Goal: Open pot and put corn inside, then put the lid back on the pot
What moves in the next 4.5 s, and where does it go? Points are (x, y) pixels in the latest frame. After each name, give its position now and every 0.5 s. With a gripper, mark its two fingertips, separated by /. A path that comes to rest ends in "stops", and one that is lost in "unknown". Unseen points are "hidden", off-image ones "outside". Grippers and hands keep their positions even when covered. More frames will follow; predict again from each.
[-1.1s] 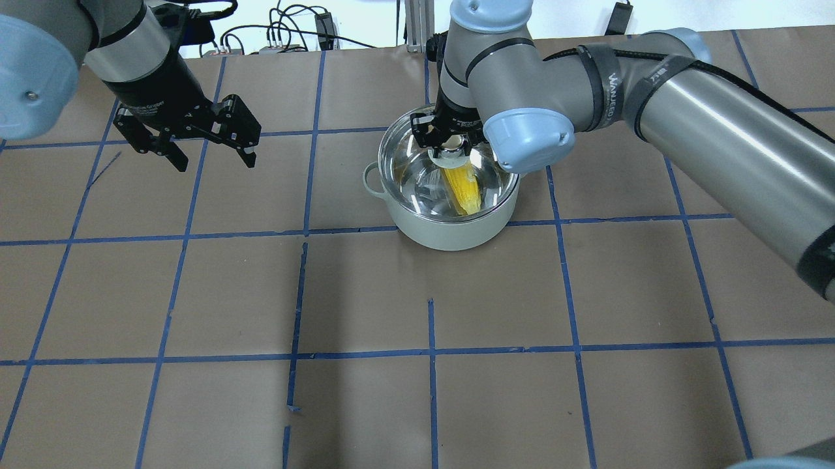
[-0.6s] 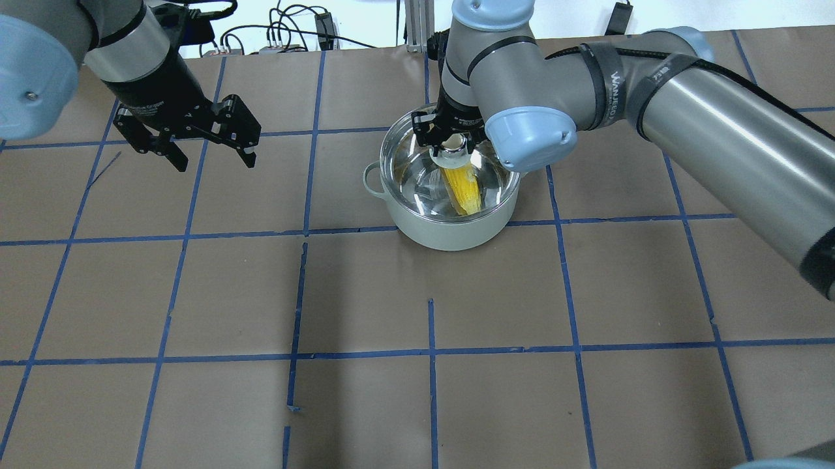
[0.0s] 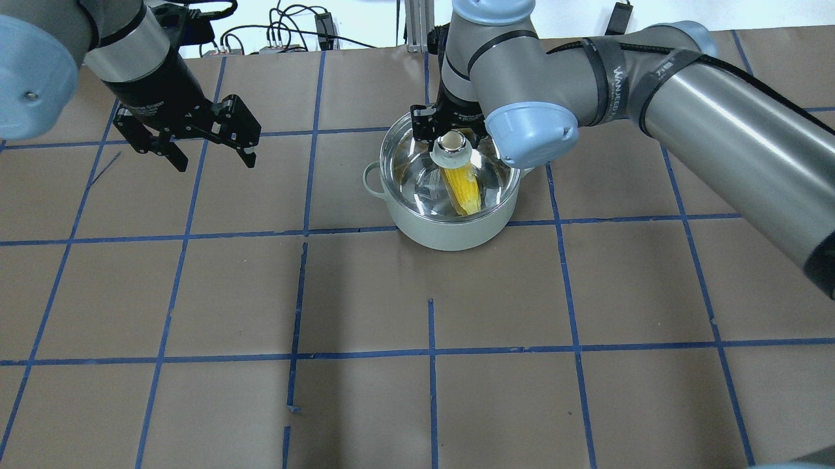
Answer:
robot's left gripper: (187, 166)/(250, 162) (186, 167)/(249, 163) (186, 165)/(249, 162) (186, 164)/(248, 162) (185, 166)/(247, 164) (175, 167)/(237, 163) (175, 168)/(236, 164) (173, 165)/(235, 162) (171, 162)/(233, 158) (166, 160)/(229, 158)
robot's right gripper: (432, 146)/(472, 144) (438, 134)/(487, 133) (474, 120)/(529, 121) (515, 112)/(575, 117) (560, 100)/(626, 107) (585, 139)/(651, 151) (584, 154)/(649, 167) (585, 138)/(651, 151) (584, 132)/(650, 145) (585, 128)/(652, 142)

